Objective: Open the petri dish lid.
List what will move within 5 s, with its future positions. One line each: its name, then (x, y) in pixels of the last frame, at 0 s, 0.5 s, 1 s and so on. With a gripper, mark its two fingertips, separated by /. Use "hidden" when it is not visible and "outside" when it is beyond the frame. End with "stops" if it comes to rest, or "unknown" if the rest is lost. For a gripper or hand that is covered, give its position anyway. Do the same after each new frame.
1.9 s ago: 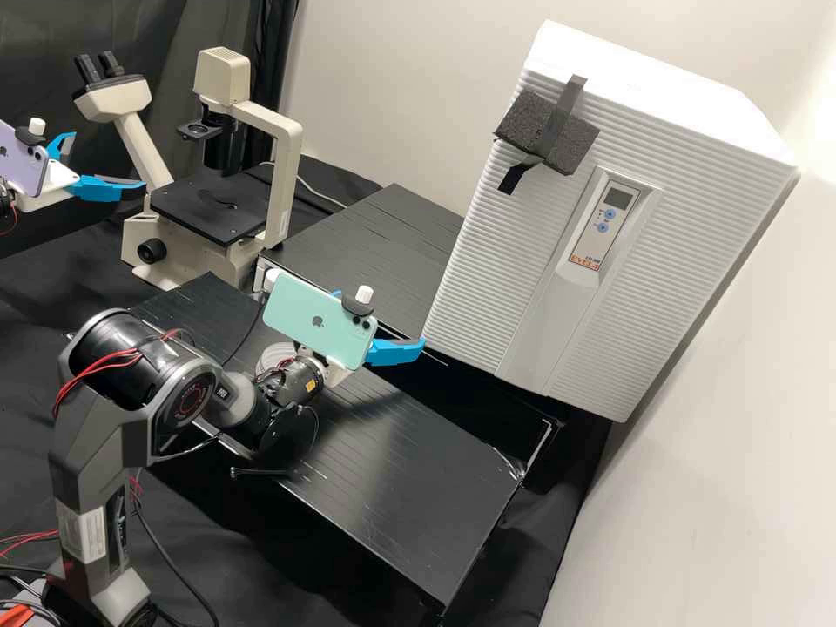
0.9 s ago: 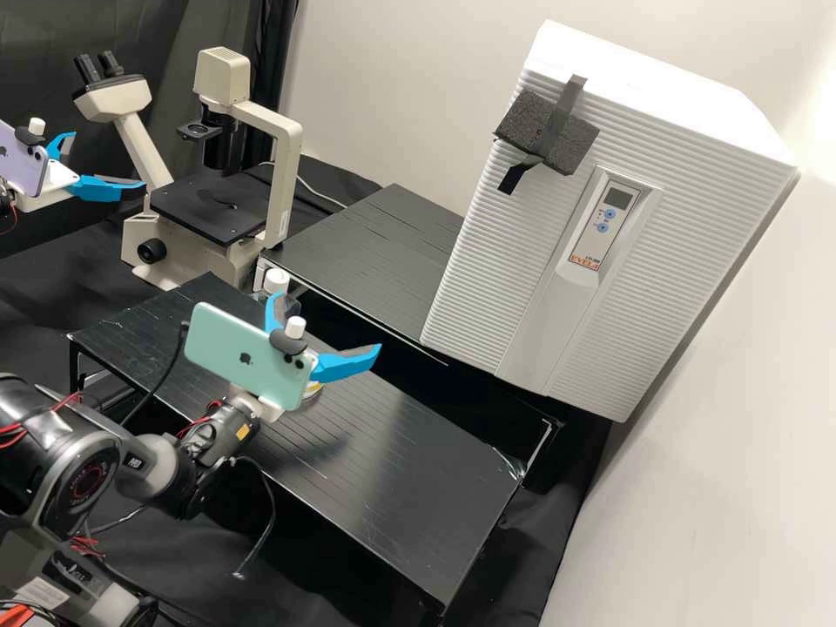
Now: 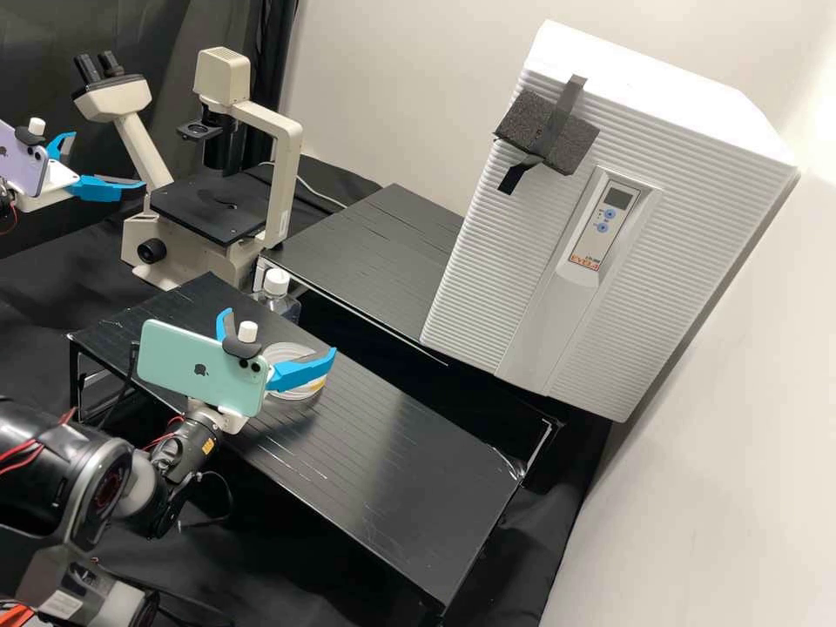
robot's right gripper: (333, 359)/(228, 319) (332, 368)/(228, 328) (337, 374)/(235, 335) (338, 375)/(236, 334) (351, 373)/(252, 323) (349, 378)/(251, 327) (340, 378)/(241, 330) (341, 380)/(242, 333) (337, 373)/(237, 326) (337, 375)/(239, 325) (329, 378)/(230, 331)

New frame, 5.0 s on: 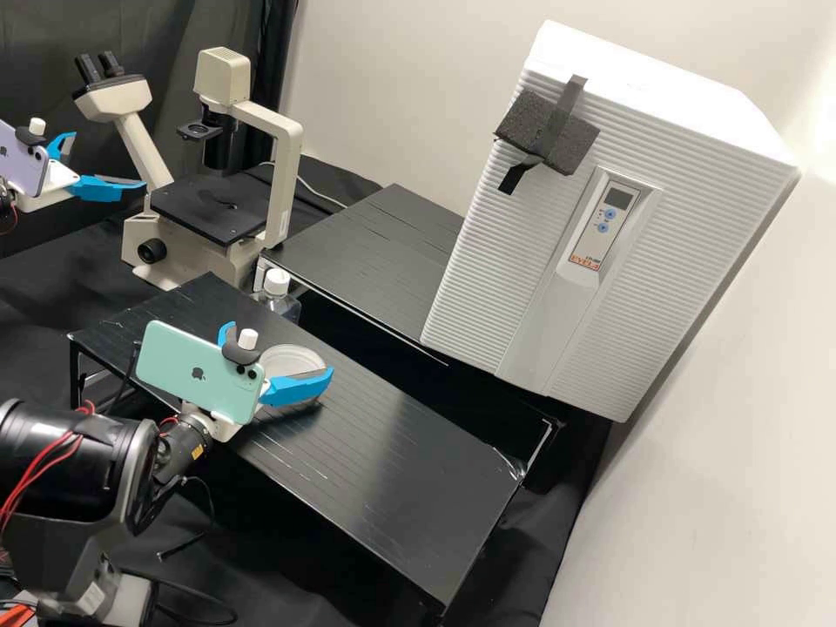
clear petri dish lid: (291, 367) (291, 367) (291, 367) (291, 367) (291, 367) (291, 367) (292, 368) (296, 368) (300, 366) (313, 372) (355, 411)
robot's right gripper: (329, 378)/(230, 331) (331, 379)/(233, 334) (332, 379)/(234, 334) (342, 393)/(251, 332) (339, 396)/(249, 338) (329, 384)/(265, 344) (329, 385)/(265, 344) (332, 385)/(268, 344) (332, 384)/(268, 344) (346, 389)/(286, 339) (384, 437)/(338, 376)

